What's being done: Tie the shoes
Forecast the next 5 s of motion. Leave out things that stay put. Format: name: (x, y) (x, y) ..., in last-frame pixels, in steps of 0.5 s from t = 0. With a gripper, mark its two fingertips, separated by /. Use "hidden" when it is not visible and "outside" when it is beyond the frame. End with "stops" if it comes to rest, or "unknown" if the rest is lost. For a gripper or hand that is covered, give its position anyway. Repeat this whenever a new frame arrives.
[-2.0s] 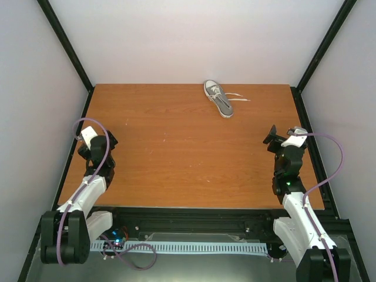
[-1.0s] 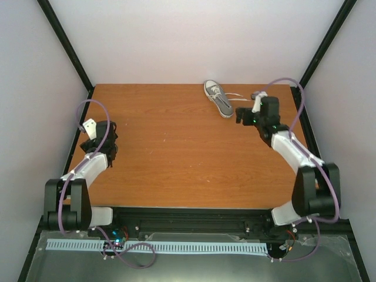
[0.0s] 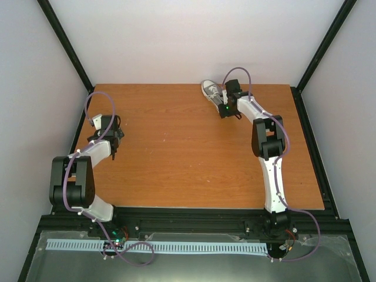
gray sneaker with white laces: (216, 98) (228, 108) (249, 144) (235, 142) (224, 145) (223, 143) (222, 144) (222, 144) (232, 134) (250, 109) (219, 128)
robot's left gripper: (93, 140)/(112, 130) (94, 137)/(113, 126) (104, 126)/(119, 114) (123, 130)/(137, 120) (115, 123)/(133, 117) (107, 129)/(128, 124) stops
robot's right gripper: (220, 115)/(229, 113) (230, 111)/(240, 109) (246, 107)/(251, 107) (231, 107)/(245, 106) (220, 125)/(240, 122) (206, 124)/(224, 121) (199, 128)/(217, 123) (193, 126)/(206, 120) (202, 128)/(202, 127) (236, 78)/(237, 78) (184, 137)/(185, 136)

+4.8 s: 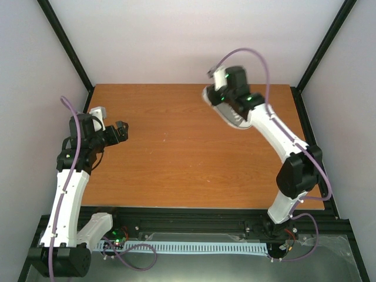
gray sneaker with white laces: (227, 109) (203, 165) (203, 166) (208, 165) (212, 164) stops
robot's left gripper: (106, 131)/(127, 125) (110, 132)/(131, 127) (155, 154)/(169, 150) (178, 173)/(192, 171) (199, 184)/(214, 191) (154, 123)/(173, 123) (126, 123)/(147, 120) (126, 124)/(148, 122) (128, 125)/(149, 123) (131, 126)/(151, 124) (142, 132)/(160, 130)
robot's right gripper: (208, 89)/(208, 89) (173, 169)/(185, 153) (210, 162)/(230, 161) (215, 163)/(232, 168) (216, 154)/(235, 156) (202, 150)/(218, 145) (187, 160)/(199, 154) (189, 157)/(201, 152) (193, 154)/(205, 150) (194, 150)/(194, 150) (212, 151)/(212, 151)

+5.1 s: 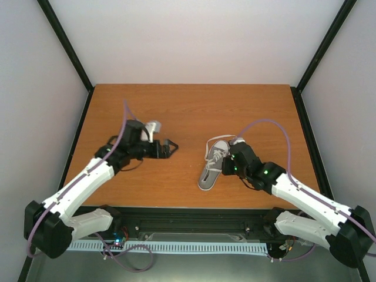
robot's left gripper: (161, 147)/(177, 147) (178, 162)/(193, 161) (176, 148)/(194, 147) (137, 113)/(158, 111) (126, 119)/(149, 118) (126, 119)/(149, 118) (127, 120)/(149, 119) (127, 121)/(150, 120) (169, 149)/(185, 150) (195, 166)/(206, 169) (206, 164)/(212, 166)
robot's right gripper: (224, 160)/(224, 160) (246, 159)/(246, 159) (237, 157)/(257, 161) (201, 137)/(218, 138) (199, 141)/(209, 141) (201, 140)/(209, 140) (202, 142)/(209, 143) (206, 143)/(206, 143) (210, 130)/(210, 130) (215, 137)/(215, 137) (215, 137)/(215, 137)

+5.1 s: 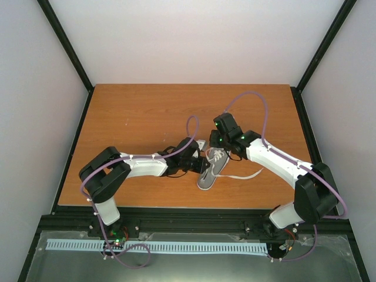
gray sneaker with white laces: (214, 165) (199, 172) (194, 179) stops
robot's left gripper: (207, 165)/(210, 166) (196, 170)/(197, 170) (181, 177)/(196, 178) (184, 160)/(196, 165) (197, 156)/(204, 159) (203, 154)/(203, 154) (196, 161)/(196, 161) (196, 168)/(196, 168) (197, 169)/(197, 169) (194, 166)/(200, 171) (202, 157)/(208, 162)
robot's right gripper: (215, 137)/(215, 137) (207, 141)/(207, 141) (199, 148)/(199, 148) (200, 146)/(200, 146) (199, 148)/(199, 148) (200, 147)/(202, 147) (212, 158)/(221, 158) (201, 162)/(209, 158) (197, 161)/(203, 156) (201, 152)/(201, 152) (206, 152)/(206, 152)

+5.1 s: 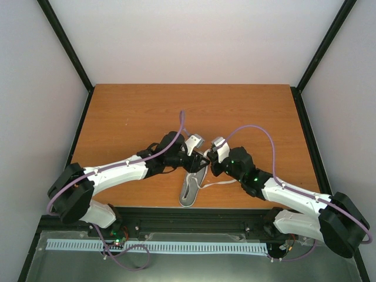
robot's left gripper: (202, 157)/(209, 162) (205, 156)/(210, 160) (201, 150)/(201, 150) (187, 146)/(187, 146) (184, 150)/(184, 150) (191, 157)/(192, 157) (205, 156)/(206, 157) (209, 154)/(210, 156) (210, 153)/(212, 155) (208, 157)/(208, 157) (198, 159)/(198, 159)
robot's right gripper: (206, 153)/(206, 153) (207, 150)/(207, 150) (207, 152)/(221, 145) (230, 163)/(247, 166) (233, 174)/(245, 177) (233, 156)/(233, 156) (219, 128)/(219, 128) (216, 126)/(216, 126) (214, 126)/(214, 126) (207, 130)/(207, 130) (203, 132)/(217, 133)

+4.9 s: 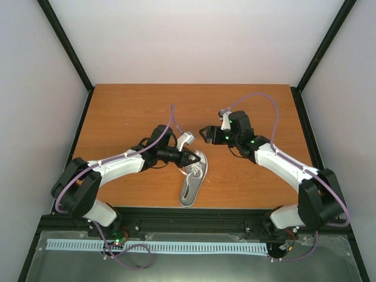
robot's right gripper: (200, 132)/(213, 132) (203, 162)/(210, 159) (195, 162)/(200, 158) (203, 152)/(213, 147) (196, 150)/(205, 138) (203, 146)/(211, 142) (196, 164)/(202, 160) (192, 160)/(195, 158) (202, 157)/(202, 157) (206, 172)/(206, 172) (207, 178)/(209, 177)

